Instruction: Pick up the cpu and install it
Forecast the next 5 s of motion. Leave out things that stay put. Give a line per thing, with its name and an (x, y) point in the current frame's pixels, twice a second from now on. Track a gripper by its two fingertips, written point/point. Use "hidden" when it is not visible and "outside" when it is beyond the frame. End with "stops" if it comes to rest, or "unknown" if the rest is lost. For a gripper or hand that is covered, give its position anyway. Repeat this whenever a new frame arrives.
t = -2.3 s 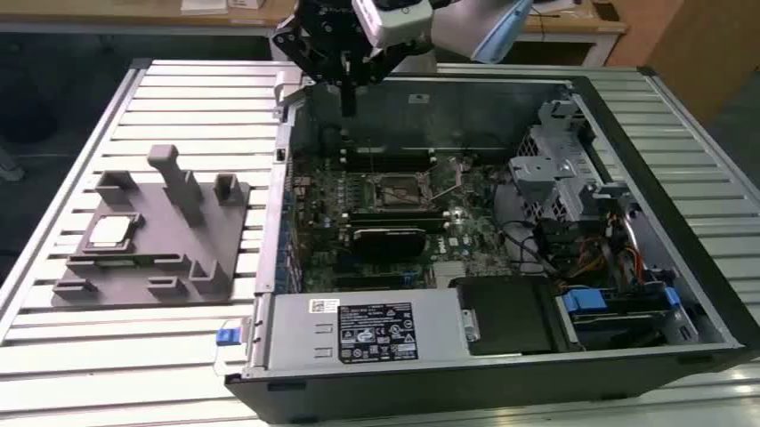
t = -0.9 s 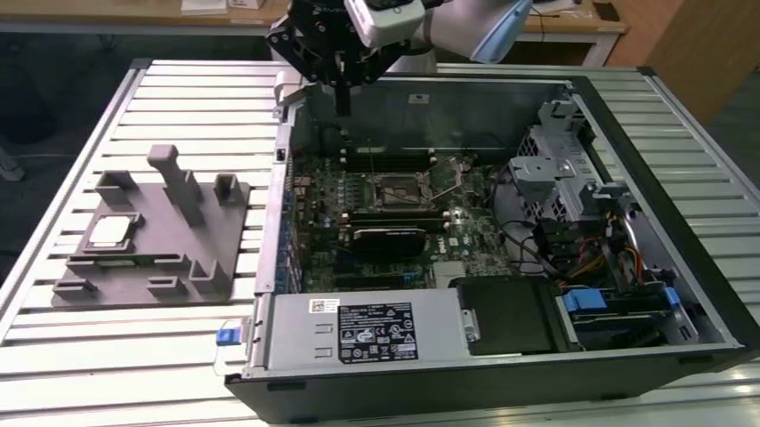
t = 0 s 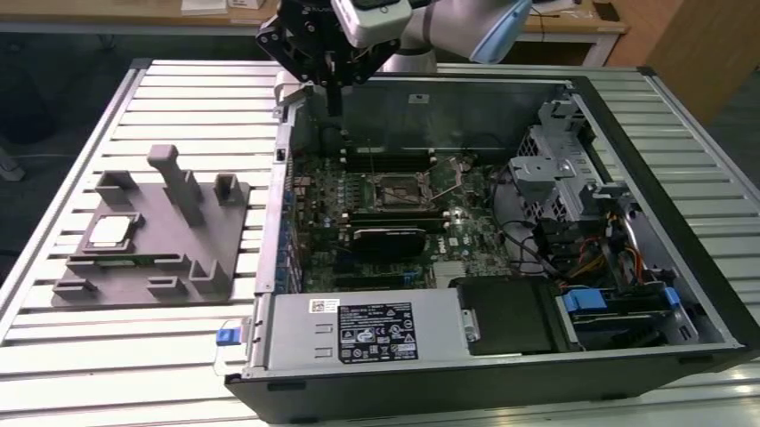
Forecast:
gripper: (338, 121)/(338, 121) (334, 121)/(334, 121) (330, 121)/(329, 121) (325, 121)/(324, 121) (319, 121)/(319, 121) (313, 121)/(313, 121) (307, 121)/(307, 121) (301, 121)/(300, 121) (294, 121)/(294, 121) (287, 122)/(286, 122) (279, 122)/(278, 122)

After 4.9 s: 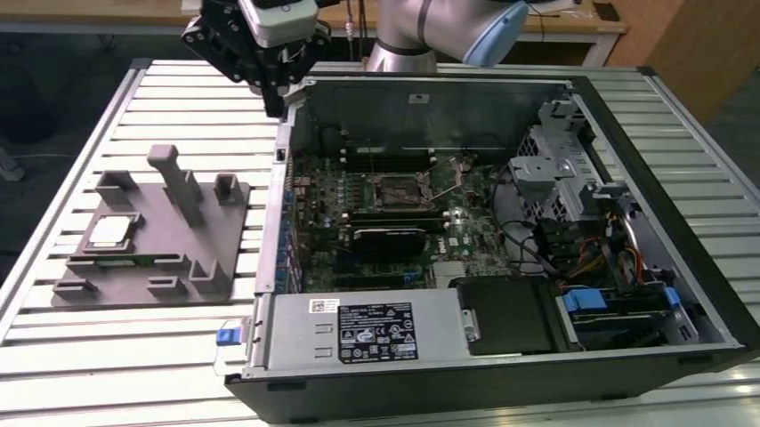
gripper: (280, 122)/(280, 122) (272, 122)/(271, 122) (263, 122)/(263, 122) (254, 122)/(253, 122) (245, 122)/(244, 122) (236, 122)/(235, 122) (227, 122)/(227, 122) (220, 122)/(219, 122) (213, 123)/(212, 123) (206, 123)/(206, 123) (200, 124)/(199, 124)

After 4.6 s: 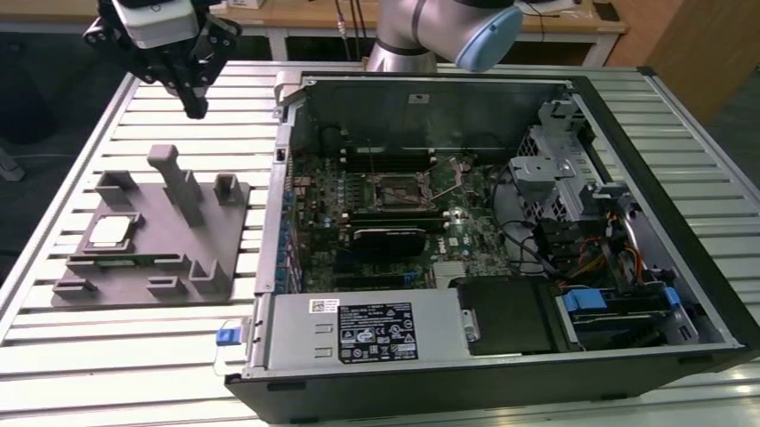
gripper: (205, 123)/(204, 123) (198, 124)/(198, 124) (192, 126)/(192, 126) (187, 127)/(186, 127) (181, 129)/(181, 129) (175, 130)/(175, 130) (170, 131)/(170, 131) (165, 133)/(165, 133) (160, 135)/(160, 135) (155, 137)/(155, 137) (150, 139)/(150, 139)

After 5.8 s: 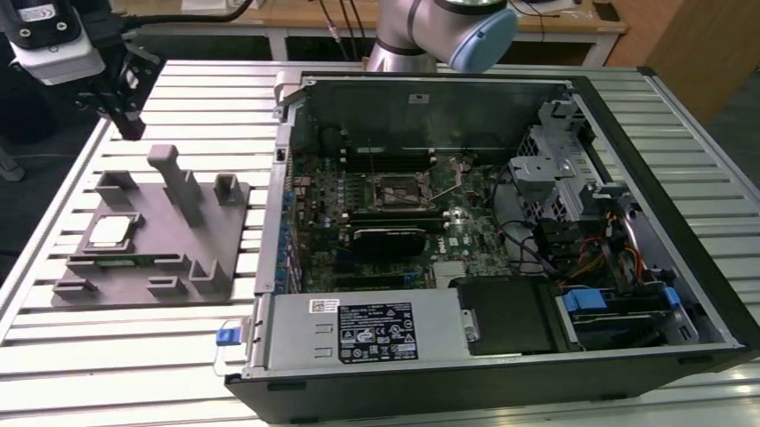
gripper: (142, 144)/(142, 144) (138, 148)/(137, 148) (133, 152)/(132, 152) (128, 157)/(128, 157) (124, 160)/(123, 160) (121, 163)/(120, 163) (117, 167)/(116, 167) (113, 172)/(112, 172) (110, 177)/(110, 177) stops

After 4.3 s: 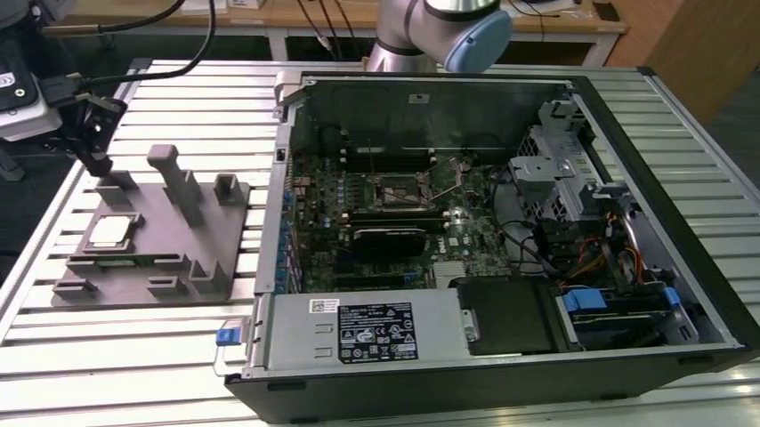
gripper: (110, 180)/(110, 180) (112, 182)/(112, 182) (112, 182)/(112, 182) (112, 182)/(111, 182) (111, 183)/(110, 183) (109, 186)/(109, 186) (109, 190)/(109, 190) (109, 194)/(109, 194) (110, 198)/(110, 198) stops

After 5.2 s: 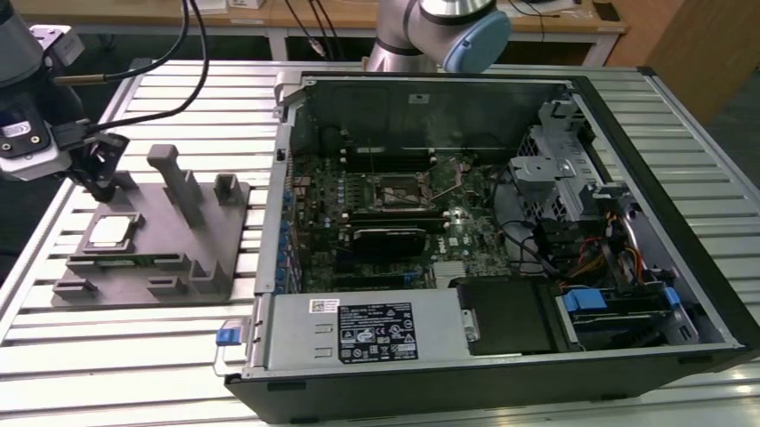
gripper: (113, 204)/(113, 204) (114, 206)/(114, 206) (116, 208)/(115, 208) (117, 211)/(117, 211) (120, 214)/(119, 214) (120, 218)/(120, 218) (119, 221)/(119, 221) (118, 224)/(118, 224) (118, 227)/(117, 227) stops

